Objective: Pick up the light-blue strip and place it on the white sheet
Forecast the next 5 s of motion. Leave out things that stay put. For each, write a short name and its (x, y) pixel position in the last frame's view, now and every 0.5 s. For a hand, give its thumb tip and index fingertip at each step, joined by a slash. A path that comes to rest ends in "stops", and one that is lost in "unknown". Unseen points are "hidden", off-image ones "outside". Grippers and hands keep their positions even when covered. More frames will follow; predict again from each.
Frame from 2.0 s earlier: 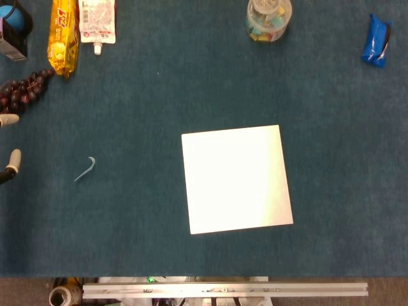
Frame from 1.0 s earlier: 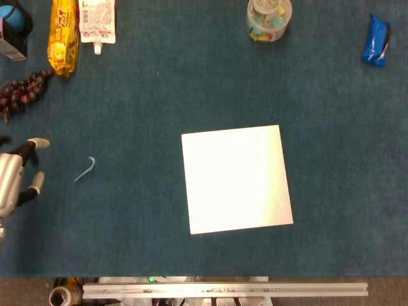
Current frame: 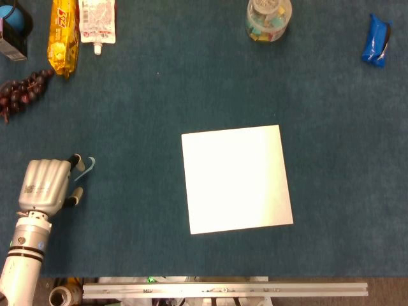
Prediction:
light-blue strip: (87, 170) (87, 170) (87, 170) (87, 170) (87, 170) (87, 169) (88, 169) (91, 170) (127, 167) (177, 173) (196, 170)
left robot hand: (80, 189)/(83, 169) (86, 184)/(85, 168) (86, 181)/(84, 167) (87, 180)/(83, 169) (87, 178)/(83, 170) (85, 174)/(83, 171) (84, 174)/(85, 170) (87, 171)/(89, 168) (122, 168)/(125, 164) (173, 172)/(175, 168) (191, 169)/(194, 165)

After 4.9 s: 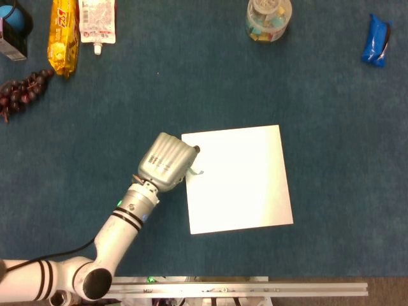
light-blue strip: (193, 171) (208, 168) (214, 168) (212, 165) (213, 166) (213, 168) (213, 169) hidden hidden hidden hidden
left robot hand: (188, 170)/(191, 166) (204, 168)/(207, 164) (210, 167)/(212, 163) (210, 170)/(213, 167) (211, 176)/(214, 173) (211, 179)/(215, 176) stops

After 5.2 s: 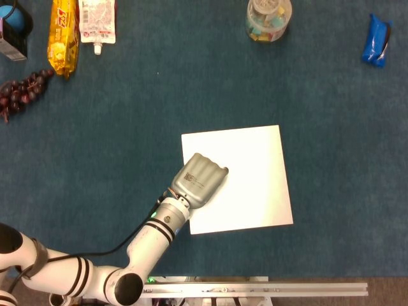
left robot hand: (212, 182)/(217, 177) (209, 180)/(215, 173) (207, 179)/(213, 171) (206, 178)/(212, 169) (208, 179)/(214, 169) (210, 180)/(216, 169) (210, 178)/(217, 167) (184, 166)/(195, 152) (120, 140)/(130, 120) (36, 139)/(38, 105) (6, 154)/(6, 118)

